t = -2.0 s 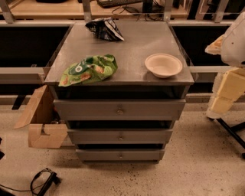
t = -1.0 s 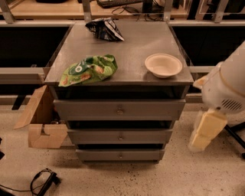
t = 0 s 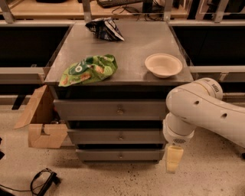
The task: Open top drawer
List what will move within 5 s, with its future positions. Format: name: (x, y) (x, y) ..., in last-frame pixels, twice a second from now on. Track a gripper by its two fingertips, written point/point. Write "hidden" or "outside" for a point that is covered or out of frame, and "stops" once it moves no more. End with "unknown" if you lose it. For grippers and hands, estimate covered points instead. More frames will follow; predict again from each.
grey top drawer: (119, 105) (119, 105) (119, 105) (119, 105) (119, 105) (120, 105) (120, 106) (120, 108) (119, 110) (119, 113) (119, 113)
robot gripper with yellow fingers: (171, 171)/(165, 123) (171, 169)/(164, 121) (171, 158)/(164, 112) (172, 144)/(166, 102) (171, 136)/(166, 96) (169, 131)/(166, 97) (168, 132)/(167, 105) (169, 123)/(168, 109) (169, 121)/(169, 112) (170, 123)/(169, 114) (171, 131)/(169, 109)

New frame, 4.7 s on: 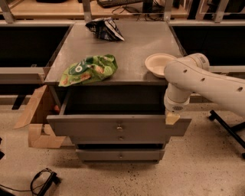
grey top drawer: (119, 113) (119, 113) (119, 115) (119, 117) (119, 119) (119, 124) (118, 126) (118, 127) (118, 131) (118, 134) (118, 137)
robot gripper with yellow fingers: (170, 124)/(169, 115) (172, 134)/(169, 106) (173, 139)/(170, 109) (175, 143)/(172, 119) (176, 146)/(173, 129) (177, 146)/(176, 138) (177, 150)/(176, 142) (178, 154)/(177, 145) (180, 160)/(179, 152) (182, 167)/(181, 158) (184, 172)/(182, 164)

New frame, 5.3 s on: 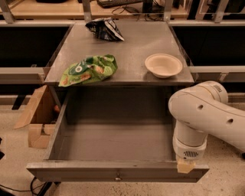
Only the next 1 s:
robot gripper with yellow fingers: (184, 172)/(182, 164) (187, 176)/(184, 155) (198, 183)/(190, 132)

